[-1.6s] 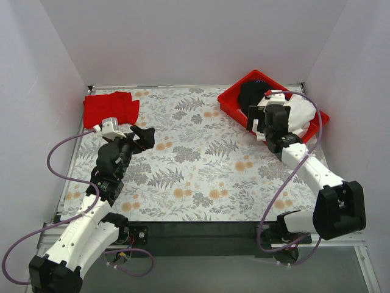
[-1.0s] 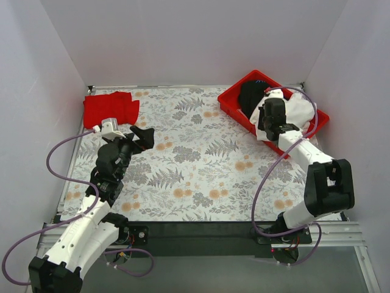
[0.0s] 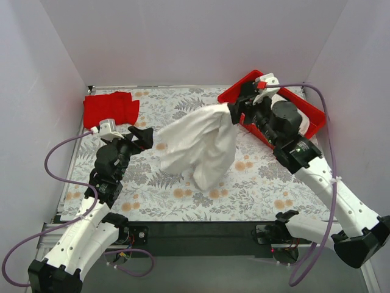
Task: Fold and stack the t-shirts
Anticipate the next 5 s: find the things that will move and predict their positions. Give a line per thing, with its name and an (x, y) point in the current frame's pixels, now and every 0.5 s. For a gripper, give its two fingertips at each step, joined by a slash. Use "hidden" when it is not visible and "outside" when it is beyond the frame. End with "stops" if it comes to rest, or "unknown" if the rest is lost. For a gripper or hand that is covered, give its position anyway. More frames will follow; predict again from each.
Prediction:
white t-shirt: (201, 143) (198, 158) (197, 164) (195, 164) (192, 159) (188, 154) (184, 148) (188, 148) (194, 149) (200, 149) (201, 150)
robot's left gripper: (132, 133)/(152, 128) (138, 142)/(156, 136) (160, 176)/(175, 173) (161, 185)/(173, 182) (165, 184)/(168, 184) (165, 182)/(166, 182) (153, 148)/(155, 147) (109, 106)/(111, 105) (126, 116)/(129, 115) (128, 138)/(144, 130) (129, 144)/(143, 136)
robot's right gripper: (228, 103)/(246, 97) (205, 147)/(221, 138) (208, 157)/(225, 149) (205, 176)/(219, 167) (194, 190)/(207, 179) (195, 186)/(201, 181) (215, 160)/(217, 159) (253, 127)/(255, 127) (269, 133)/(272, 132) (249, 141)/(252, 141) (249, 142)/(252, 142)

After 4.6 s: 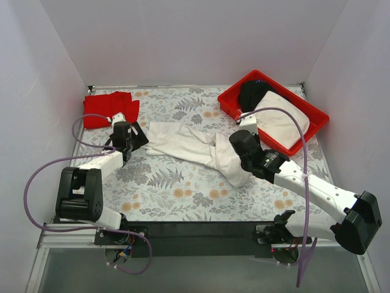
white t-shirt: (201, 150) (201, 150) (201, 150) (199, 150) (193, 150) (193, 150) (193, 150) (189, 148) (204, 156) stops
robot's left gripper: (131, 144)/(144, 137) (132, 148)/(143, 141) (139, 145)/(141, 144) (126, 134)/(127, 133) (122, 137)/(124, 136) (123, 137)/(125, 136) (124, 137)/(125, 136) (119, 133)/(120, 132) (117, 133)/(118, 132) (119, 135)/(121, 134) (121, 135)/(122, 134)
robot's right gripper: (248, 141)/(252, 141) (247, 142)/(251, 142) (247, 143)/(250, 142) (257, 139)/(260, 139) (239, 157)/(253, 154) (218, 178)/(230, 174) (221, 178)/(224, 177) (238, 151)/(241, 151) (260, 144)/(262, 143) (215, 152)/(226, 147) (202, 176)/(212, 169)

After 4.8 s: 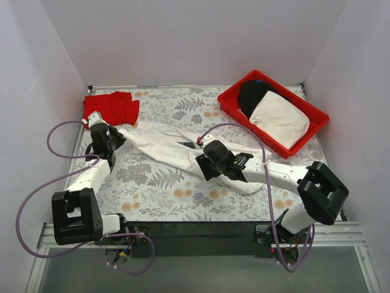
robot's left gripper: (120, 135)/(122, 134) (121, 135)/(122, 134) (122, 136)/(124, 135) (123, 136)/(124, 135) (123, 136)/(124, 135) (122, 135)/(124, 133) (125, 137)/(127, 136) (127, 139)/(129, 138) stops
robot's right gripper: (204, 172)/(214, 165) (203, 178)/(213, 171) (202, 183)/(210, 177) (203, 187)/(211, 182) (210, 184)/(212, 183) (254, 153)/(256, 153) (251, 161)/(260, 159) (229, 147)/(239, 144) (229, 145)/(235, 143) (235, 149)/(242, 147) (252, 160)/(261, 160)

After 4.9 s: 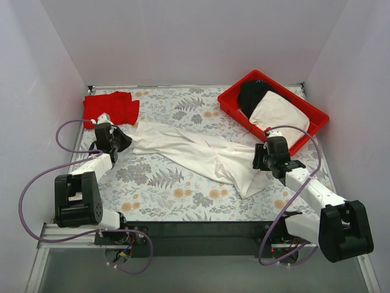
white t-shirt: (206, 156) (206, 156) (206, 156) (205, 150) (205, 140) (204, 124) (204, 106) (210, 127) (200, 151) (197, 150) (206, 136)
robot's left gripper: (130, 139)/(131, 138) (130, 139)/(131, 138) (130, 139)/(131, 138) (128, 137)/(129, 136) (121, 128)/(123, 127) (110, 98)/(111, 97) (95, 77)/(97, 76) (66, 73)/(69, 72) (103, 77)/(105, 76) (112, 78)/(114, 77) (95, 74)/(97, 73)
robot's right gripper: (254, 162)/(263, 162) (254, 165)/(262, 165) (257, 165)/(259, 165) (266, 156)/(268, 156) (267, 127)/(269, 127) (272, 85)/(274, 84) (295, 51)/(298, 50) (338, 49)/(342, 47) (277, 50)/(280, 49) (253, 41)/(255, 40) (286, 39)/(289, 37)

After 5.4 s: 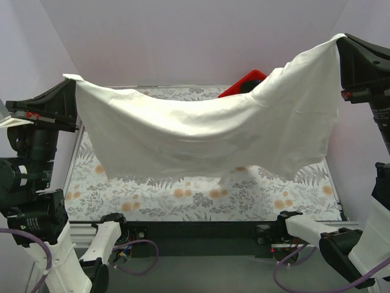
white t-shirt: (213, 125) (199, 166) (198, 186) (199, 189) (199, 189) (199, 189) (192, 183) (183, 172) (182, 170) (182, 170) (183, 164)
robot's left gripper: (69, 77)/(72, 77) (89, 86)/(91, 85) (119, 142)/(131, 132) (117, 124)/(133, 113) (142, 137)/(159, 129) (144, 141)/(160, 131) (136, 137)/(149, 125) (127, 129)/(139, 116) (122, 122)/(136, 110) (126, 140)/(140, 128) (129, 146)/(144, 134)
robot's right gripper: (338, 32)/(343, 30) (295, 32)/(298, 31) (238, 101)/(241, 100) (231, 98)/(247, 94) (223, 132)/(238, 128) (220, 144)/(234, 141) (210, 137)/(222, 134) (196, 124)/(208, 122) (196, 122)/(208, 119) (210, 133)/(224, 128) (213, 144)/(227, 141)

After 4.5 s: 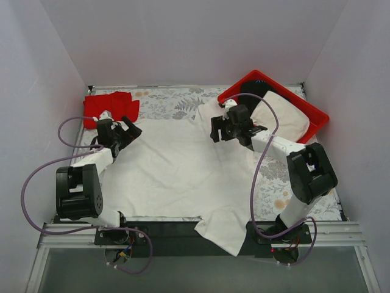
white t-shirt: (182, 170) (183, 164) (185, 158) (186, 156) stops
robot's left gripper: (126, 141)/(141, 130) (129, 145)/(144, 134) (131, 133)/(144, 121) (125, 133)/(140, 122) (110, 157)/(122, 138) (114, 183)/(120, 160) (105, 199)/(111, 178) (106, 199)/(110, 181) (104, 193)/(106, 183) (105, 187)/(105, 185) (100, 168)/(101, 166)
robot's right gripper: (211, 135)/(224, 131) (213, 144)/(226, 140) (212, 130)/(226, 128) (211, 126)/(224, 124) (214, 116)/(227, 112) (244, 124)/(255, 123) (256, 129)/(265, 130) (261, 129)/(269, 131) (262, 128)/(270, 131) (262, 129)/(270, 132) (247, 135)/(256, 134)

